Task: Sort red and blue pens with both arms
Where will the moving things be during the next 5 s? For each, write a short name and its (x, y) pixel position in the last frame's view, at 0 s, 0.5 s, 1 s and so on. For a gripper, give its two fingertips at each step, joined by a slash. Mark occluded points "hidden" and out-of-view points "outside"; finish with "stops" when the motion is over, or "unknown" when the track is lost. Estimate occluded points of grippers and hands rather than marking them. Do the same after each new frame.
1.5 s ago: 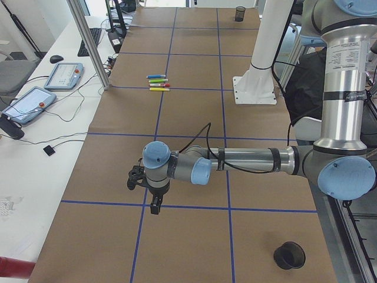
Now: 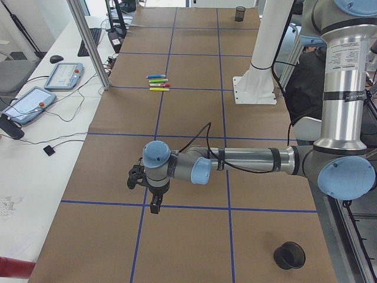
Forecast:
robot's left gripper: (157, 210)/(163, 190) (155, 208)/(161, 188) (141, 195)/(149, 176) (130, 166)/(140, 150) (130, 135)/(140, 122) (138, 122)/(147, 112) (140, 109)/(148, 100) (152, 93)/(157, 83) (161, 80)/(164, 72) (164, 83)/(166, 76) (166, 86)/(168, 79)
robot's right gripper: (195, 5)/(197, 0) (195, 5)/(197, 0) (188, 5)/(190, 0) (176, 9)/(177, 4) (167, 14)/(167, 9) (166, 18)/(165, 13) (166, 20)/(166, 15) (165, 26)/(165, 21) (167, 34)/(167, 28) (166, 37)/(166, 32) (166, 39)/(166, 34)

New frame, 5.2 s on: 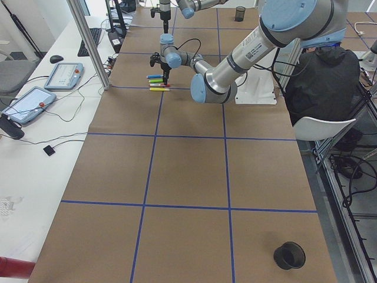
white marker with red cap: (160, 85) (160, 85) (160, 85) (160, 85) (160, 85) (158, 85) (156, 85) (154, 84) (147, 87) (137, 91) (131, 92)
robot's left gripper: (166, 85)/(167, 79) (165, 86)/(166, 81) (165, 87)/(166, 82) (166, 87)/(167, 83) (166, 87)/(167, 84) (167, 87)/(167, 85) (166, 84)/(166, 82) (162, 83)/(162, 81) (157, 91)/(157, 89) (145, 93)/(145, 91) (141, 93)/(141, 91)
robot's right gripper: (166, 39)/(166, 34) (166, 39)/(166, 34) (166, 39)/(166, 34) (166, 39)/(167, 34) (167, 39)/(167, 35) (167, 39)/(167, 35) (167, 39)/(167, 35) (166, 39)/(166, 35) (166, 40)/(166, 35) (161, 50)/(161, 44) (159, 67)/(160, 61)

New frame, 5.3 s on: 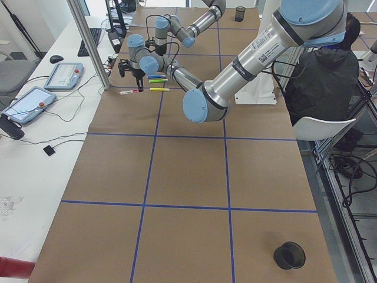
white marker with red cap: (130, 91) (130, 91) (130, 90) (129, 90) (129, 90) (129, 90) (129, 90) (129, 95) (128, 116) (129, 139) (133, 167)
blue marker: (156, 77) (156, 77) (156, 77) (156, 77) (156, 77) hidden hidden hidden hidden (164, 43) (171, 32)
robot's left gripper: (141, 92)/(140, 90) (140, 92)/(140, 90) (140, 91)/(140, 89) (140, 91)/(140, 89) (139, 90)/(139, 88) (139, 90)/(139, 88) (140, 90)/(139, 88) (141, 92)/(141, 89) (137, 107)/(137, 105) (137, 141)/(137, 138) (140, 173)/(140, 169)
robot's right gripper: (159, 72)/(160, 66) (160, 73)/(161, 69) (162, 74)/(162, 70) (163, 77)/(164, 73) (164, 78)/(164, 75) (164, 78)/(164, 76) (164, 78)/(164, 76) (163, 70)/(163, 68) (164, 58)/(164, 57) (172, 46)/(172, 45) (179, 36)/(179, 35)

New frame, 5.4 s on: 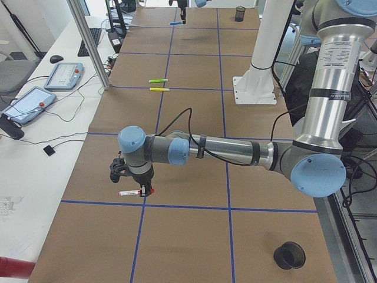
white marker with red cap: (137, 192) (151, 203) (164, 213) (181, 222) (204, 225) (226, 228) (248, 230) (270, 233) (292, 238) (299, 240) (305, 243)
blue marker: (177, 23) (186, 17) (196, 10) (205, 6) (211, 4) (216, 4) (219, 4) stops
robot's left gripper: (149, 193)/(149, 189) (156, 201)/(156, 197) (173, 215)/(173, 210) (193, 224)/(193, 220) (213, 225)/(213, 220) (239, 227)/(238, 222) (264, 230)/(262, 225) (284, 229)/(282, 224) (309, 236)/(306, 231) (317, 240)/(314, 235) (320, 241)/(317, 236)
robot's right gripper: (184, 25)/(184, 24) (189, 15)/(189, 14) (200, 10)/(200, 8) (213, 3)/(213, 2) (218, 0)/outside (222, 0)/outside outside stops

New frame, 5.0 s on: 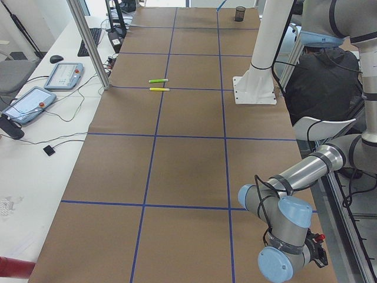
white marker with red cap: (305, 243) (306, 244) (306, 246) (306, 249) (306, 251) hidden hidden (294, 259) stops
blue marker: (221, 5) (221, 5) (221, 5) (221, 5) (221, 5) (221, 5) (222, 5) (225, 4) (231, 2) (236, 0) (240, 2)
robot's left gripper: (321, 241)/(317, 236) (322, 242)/(318, 237) (322, 244)/(318, 239) (320, 249)/(317, 244) (321, 249)/(317, 244) (319, 251)/(313, 243) (312, 256)/(301, 241) (297, 262)/(281, 235) (277, 262)/(263, 234) (263, 256)/(251, 228) (260, 254)/(248, 225)
robot's right gripper: (227, 1)/(227, 0) (227, 1)/(227, 0) (227, 1)/(227, 1) (227, 1)/(227, 1) (227, 1)/(227, 1) (227, 1)/(227, 1) (227, 2)/(227, 1) (230, 0)/outside outside outside outside

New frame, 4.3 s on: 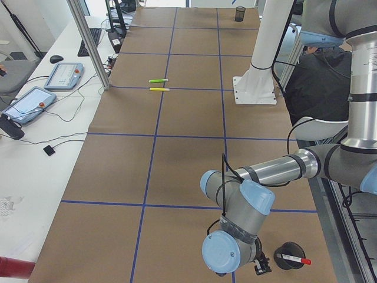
blue marker: (235, 0) (239, 1) (243, 2) (243, 4) (244, 5) (243, 4) (242, 4) (242, 8) (241, 12) stops
robot's left gripper: (266, 258)/(253, 230) (260, 254)/(248, 226) (260, 254)/(248, 225) (260, 253)/(248, 225) (260, 253)/(249, 225) (261, 253)/(249, 225) (262, 253)/(250, 225) (261, 253)/(250, 225) (251, 252)/(242, 224) (224, 259)/(221, 229) (190, 248)/(191, 220)
robot's right gripper: outside outside outside outside outside outside outside outside (232, 0)/outside outside (203, 1)/outside

